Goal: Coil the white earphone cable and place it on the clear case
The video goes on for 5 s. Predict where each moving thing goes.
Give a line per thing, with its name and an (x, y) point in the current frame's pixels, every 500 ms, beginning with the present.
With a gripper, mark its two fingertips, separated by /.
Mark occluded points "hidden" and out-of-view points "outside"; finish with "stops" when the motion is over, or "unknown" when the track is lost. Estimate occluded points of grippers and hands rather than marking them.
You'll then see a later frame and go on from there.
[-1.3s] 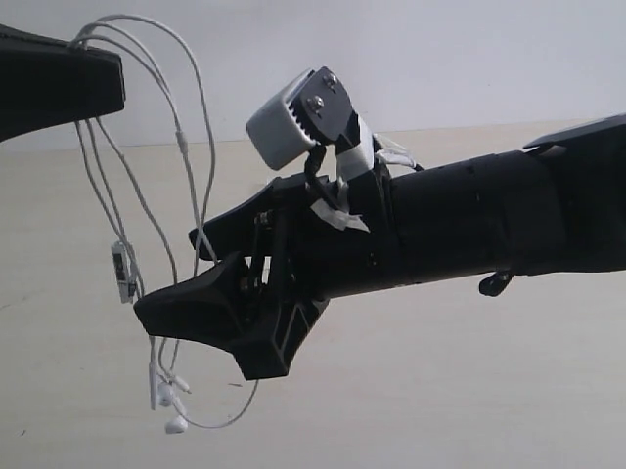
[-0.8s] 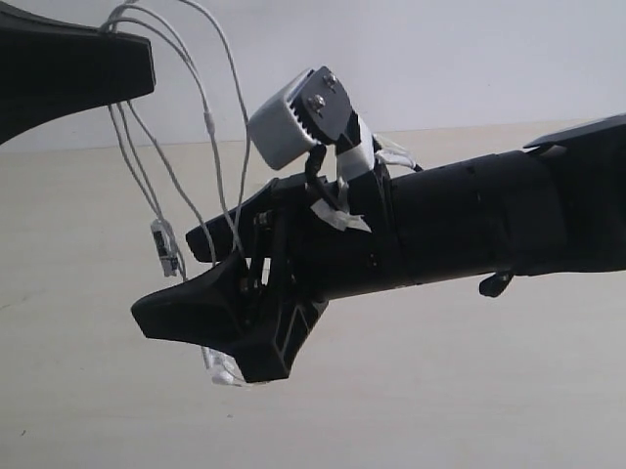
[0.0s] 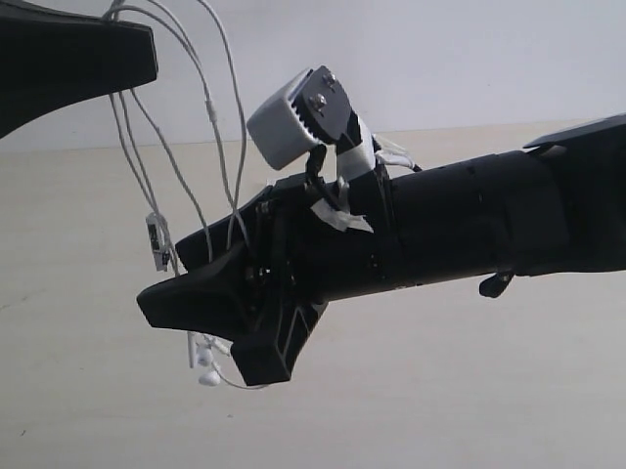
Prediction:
white wired earphones: (182, 189) (174, 200) (166, 211) (158, 223) (163, 210) (170, 191) (184, 171) (179, 165) (173, 159) (167, 180) (165, 195)
robot's left gripper: (151, 52)/(151, 53) (151, 52)/(151, 53) (136, 64)/(136, 65) (86, 105)/(86, 106) (86, 107)/(86, 107) (85, 103)/(85, 102) (83, 97)/(83, 97) (86, 114)/(87, 114) (89, 128)/(90, 127) (85, 81)/(85, 81) (83, 68)/(83, 67)
robot's right gripper: (149, 309)/(184, 257) (161, 286)/(163, 283) (165, 282)/(166, 281) (171, 280)/(171, 279) (183, 259)/(183, 258) (197, 225)/(198, 224) (215, 191)/(216, 190) (229, 149)/(230, 148) (233, 133)/(234, 132) (190, 213)/(191, 212) (165, 246)/(169, 242)

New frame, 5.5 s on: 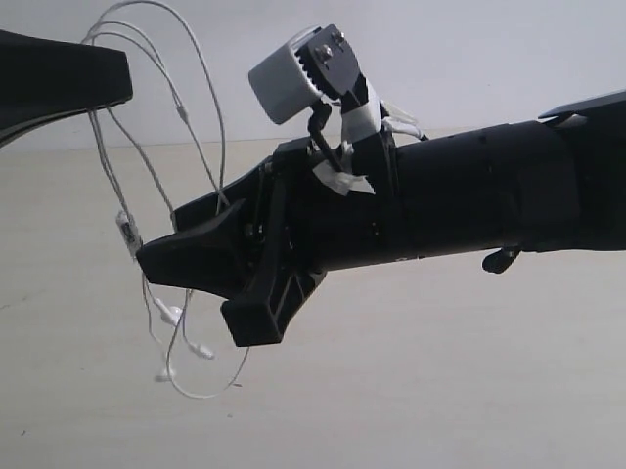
white wired earphones: (166, 195) (168, 197) (169, 199) (172, 204) (169, 211) (156, 207) (181, 205) (201, 203) (208, 203) (225, 204) (261, 204)
robot's left gripper: (128, 76)/(128, 75) (133, 59)/(133, 58) (130, 45)/(130, 44) (130, 48)/(130, 47) (104, 78)/(104, 78) (61, 103)/(62, 103) (77, 153)/(77, 153) (86, 181)/(86, 181) (94, 211)/(94, 211) (98, 226)/(98, 226) (95, 253)/(103, 256)
robot's right gripper: (145, 265)/(179, 225) (143, 267)/(177, 226) (128, 264)/(161, 224) (128, 271)/(133, 265) (155, 270)/(160, 264) (155, 258)/(159, 253) (202, 204)/(207, 199) (233, 201)/(237, 196) (243, 189)/(247, 184) (243, 183)/(247, 178) (246, 163)/(250, 158)

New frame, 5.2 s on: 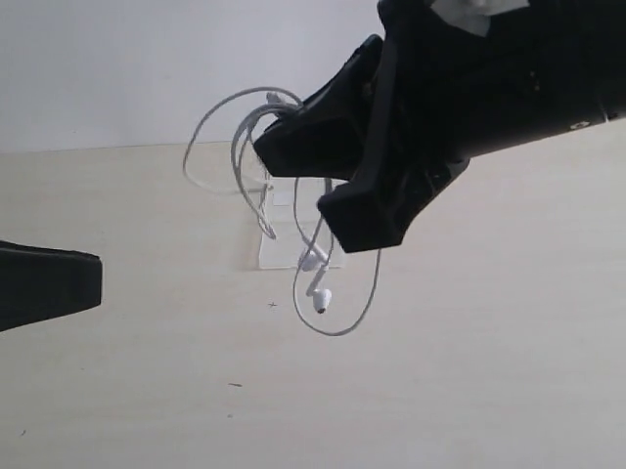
white wired earphones: (282, 203) (305, 330) (251, 300) (197, 270) (143, 240) (200, 225) (258, 209) (315, 193) (288, 186) (248, 178) (236, 167)
robot's left gripper: (98, 270)/(103, 278) (88, 204)/(90, 213) (88, 202)/(89, 210) (113, 229)/(111, 246) (118, 254)/(117, 272) (116, 259)/(118, 276) stops
robot's right gripper: (265, 156)/(269, 152) (298, 290)/(300, 285) (214, 272)/(217, 268) (124, 250)/(129, 245) (107, 185)/(112, 181) (173, 219)/(178, 215) (274, 215)/(278, 211) (312, 161)/(316, 159) (273, 162)/(276, 160) (253, 143)/(257, 142) (230, 132)/(233, 132)

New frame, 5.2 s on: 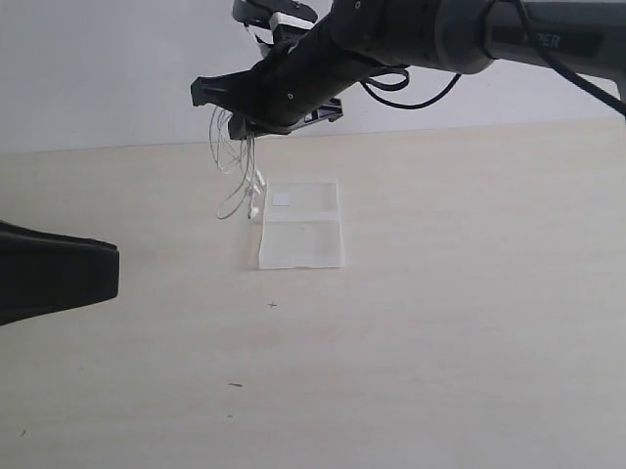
white wired earphones: (240, 162) (258, 183) (284, 203) (310, 216) (314, 228) (312, 235) (315, 235) (319, 233) (325, 231) (331, 237) (331, 237)
robot's right gripper: (237, 131)/(241, 132) (259, 137)/(262, 138) (292, 170)/(295, 170) (309, 190)/(312, 189) (317, 209)/(320, 208) (319, 238)/(323, 235) (301, 250)/(335, 228) (294, 259)/(343, 225) (305, 259)/(362, 221) (294, 226)/(355, 192) (335, 213)/(387, 183)

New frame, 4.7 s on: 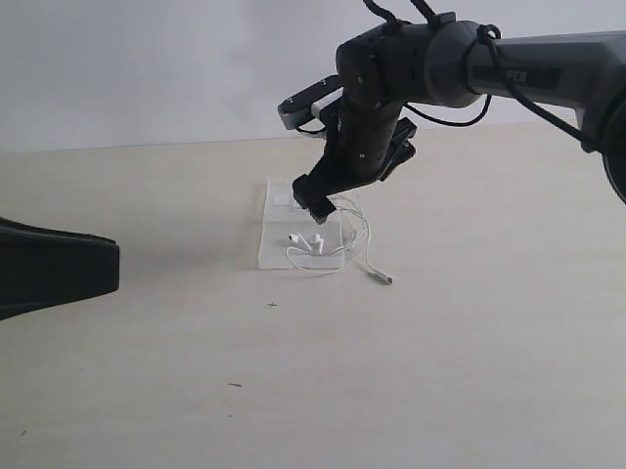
robot's right gripper: (321, 217)/(381, 177) (336, 209)/(377, 186) (329, 213)/(368, 192) (324, 216)/(358, 198) (340, 207)/(342, 206) (337, 181)/(338, 181) (302, 199)/(303, 199) (291, 230)/(292, 230) (272, 241)/(312, 221) (288, 221)/(333, 196) (300, 163)/(338, 147)

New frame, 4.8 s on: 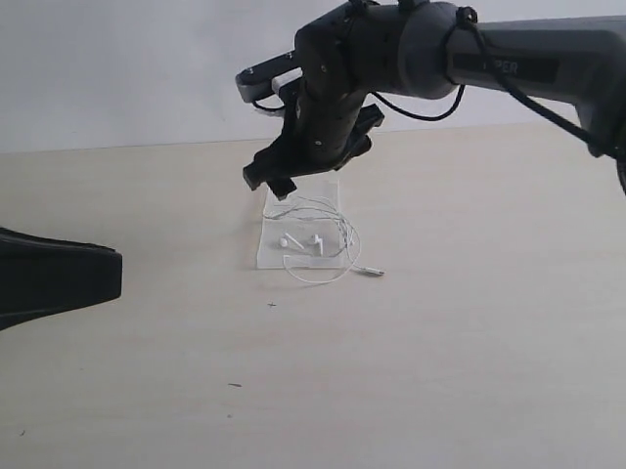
robot's left gripper: (114, 265)/(122, 273) (114, 263)/(122, 274) (119, 282)/(119, 282) (35, 278)/(35, 278) outside outside outside outside outside stops
robot's right gripper: (283, 192)/(337, 165) (336, 133)/(336, 132) (436, 202)/(437, 202) (571, 264)/(572, 264) (595, 305)/(596, 305) stops

